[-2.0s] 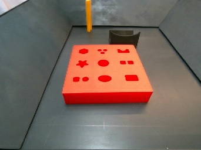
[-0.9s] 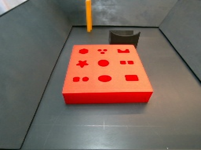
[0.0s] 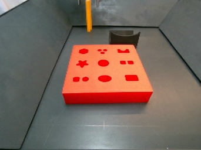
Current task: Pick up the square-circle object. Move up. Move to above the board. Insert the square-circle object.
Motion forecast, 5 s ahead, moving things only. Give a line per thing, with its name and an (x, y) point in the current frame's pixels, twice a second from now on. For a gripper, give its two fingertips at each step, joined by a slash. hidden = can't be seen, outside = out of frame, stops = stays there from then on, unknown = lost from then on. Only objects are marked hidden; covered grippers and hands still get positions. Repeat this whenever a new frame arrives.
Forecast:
yellow two-pronged square-circle peg: (89, 16) (89, 16) (89, 15) (89, 12) (89, 8) (89, 5) (91, 1) (92, 1) (92, 0) (93, 0) (94, 3)
gripper: (97, 7)/(81, 5) (97, 10)/(81, 8) (94, 10)/(87, 9) (94, 10)/(87, 9) (93, 3)/(86, 2) outside outside outside outside outside outside

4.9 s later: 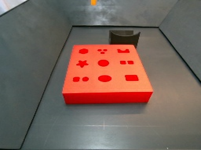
yellow two-pronged square-circle peg: (94, 2) (94, 6) (95, 9) (92, 12) (90, 16) (89, 23) (87, 34) (83, 46) (81, 48) (79, 50) (78, 55)
gripper: outside outside outside outside outside (96, 7)/(86, 3) (91, 29)/(86, 23) (81, 44)/(82, 36) (76, 47)/(79, 39) (78, 47)/(79, 39) (77, 51)/(78, 43)

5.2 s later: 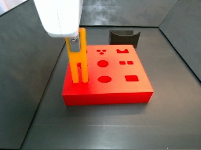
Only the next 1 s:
yellow two-pronged square-circle peg: (77, 57) (77, 65) (77, 73)
gripper: (77, 53)/(78, 45) (76, 62)/(77, 54) (76, 73)/(77, 63)

